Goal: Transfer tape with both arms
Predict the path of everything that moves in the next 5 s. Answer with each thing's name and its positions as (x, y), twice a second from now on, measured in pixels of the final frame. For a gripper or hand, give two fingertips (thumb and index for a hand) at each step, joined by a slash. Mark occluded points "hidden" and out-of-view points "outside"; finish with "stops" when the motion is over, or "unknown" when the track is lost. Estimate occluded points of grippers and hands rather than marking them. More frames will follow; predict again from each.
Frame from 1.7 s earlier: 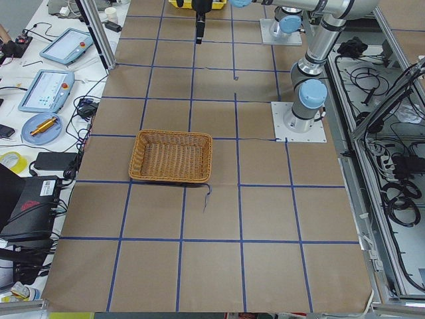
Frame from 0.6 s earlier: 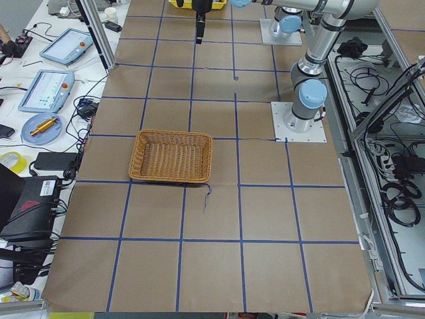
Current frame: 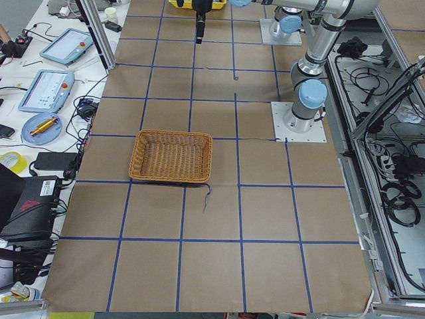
robot's right gripper: outside outside outside outside outside outside (193, 1)/outside (196, 3)/outside outside outside (187, 13)/(188, 11)

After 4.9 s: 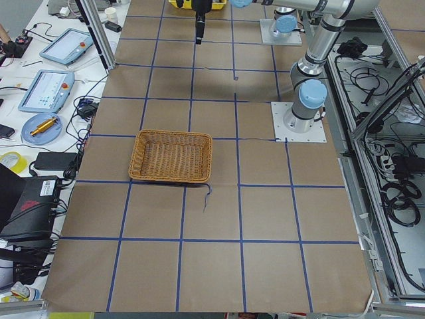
yellow tape roll: hidden hidden hidden (175, 66) (175, 66) (175, 66) (175, 66) (175, 66) (175, 66) (174, 70) (173, 93)
robot's left gripper: (198, 45)/(198, 32) (198, 45)/(198, 32) (198, 45)/(198, 32) (197, 46)/(197, 33) (191, 59)/(190, 45) (187, 80)/(177, 69) (179, 80)/(166, 71) (182, 71)/(170, 63) (184, 74)/(176, 69) (177, 69)/(174, 67) (165, 73)/(164, 70)
robot's right gripper: (188, 2)/outside (183, 42)/(184, 40) (171, 62)/(172, 60) (170, 69)/(173, 66) (167, 48)/(175, 41) (187, 8)/outside outside outside stops

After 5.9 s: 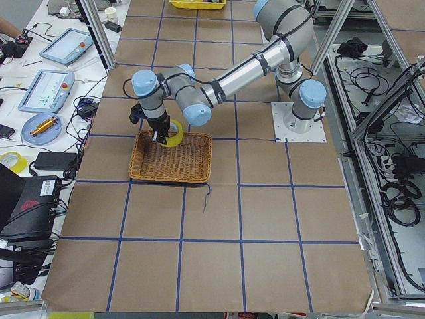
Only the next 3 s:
yellow tape roll: (171, 133) (171, 143) (171, 152) stops
human hand: (17, 38)/(24, 36) (17, 38)/(24, 36) (17, 38)/(24, 35) (14, 40)/(21, 37) (11, 42)/(17, 40) stops
robot's left gripper: (166, 144)/(167, 140) (170, 163)/(173, 156) (169, 138)/(175, 122) (182, 67)/(183, 54) (194, 42)/(196, 31) stops

